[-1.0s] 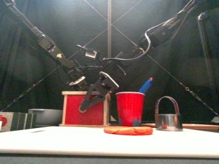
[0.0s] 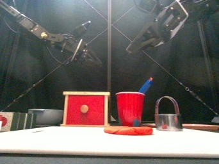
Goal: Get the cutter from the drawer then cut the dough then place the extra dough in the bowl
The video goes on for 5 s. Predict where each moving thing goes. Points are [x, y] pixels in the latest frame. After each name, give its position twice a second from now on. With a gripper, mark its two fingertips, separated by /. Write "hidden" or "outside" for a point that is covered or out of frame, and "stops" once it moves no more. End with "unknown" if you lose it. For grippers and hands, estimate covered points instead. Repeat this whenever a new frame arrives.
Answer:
metal ring cutter with handle: [168, 118] [168, 118] [168, 118] [163, 118] [163, 118] [138, 101] [133, 105] [129, 108] [128, 110] stops
left gripper: [102, 64]/[100, 66] [96, 37]/[95, 40] [101, 43]/[100, 47] [98, 47]/[97, 50] [89, 49]/[88, 52] [87, 49]/[86, 52] [85, 53]/[84, 56] [84, 56]/[83, 60] [87, 60]/[86, 65] [90, 64]/[89, 70] [114, 71]/[109, 82]
right gripper: [128, 52]/[127, 50] [163, 73]/[159, 71] [176, 96]/[167, 96] [163, 101]/[155, 101] [159, 103]/[155, 102] [133, 87]/[130, 85] [129, 89]/[126, 87] [126, 88]/[122, 87] [120, 79]/[117, 77] [115, 70]/[112, 67] [132, 83]/[128, 80]

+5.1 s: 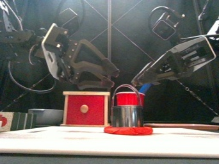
metal ring cutter with handle: [127, 111] [127, 111] [126, 111] [126, 111] [126, 111] [126, 112] [127, 112] [126, 114] [125, 116] [127, 116] [131, 116]
flat orange dough: [128, 130] [128, 130] [128, 130] [128, 130] [128, 130] [128, 130] [129, 131] [128, 131] [126, 132] [128, 131] [133, 130]
left gripper: [119, 73]/[114, 85] [121, 84]/[116, 94] [121, 92]/[115, 101] [121, 97]/[115, 104] [121, 97]/[116, 103] [120, 98]/[116, 102] [120, 101]/[118, 103] [120, 106]/[118, 108] [119, 109]/[117, 111] [119, 104]/[116, 106] [120, 94]/[117, 98]
right gripper: [135, 86]/[132, 83] [135, 89]/[131, 86] [137, 96]/[132, 94] [135, 97]/[130, 95] [132, 95]/[126, 93] [133, 102]/[128, 100] [132, 105]/[129, 103] [131, 108]/[128, 107] [128, 111]/[125, 110] [129, 111]/[125, 110] [133, 108]/[128, 108]

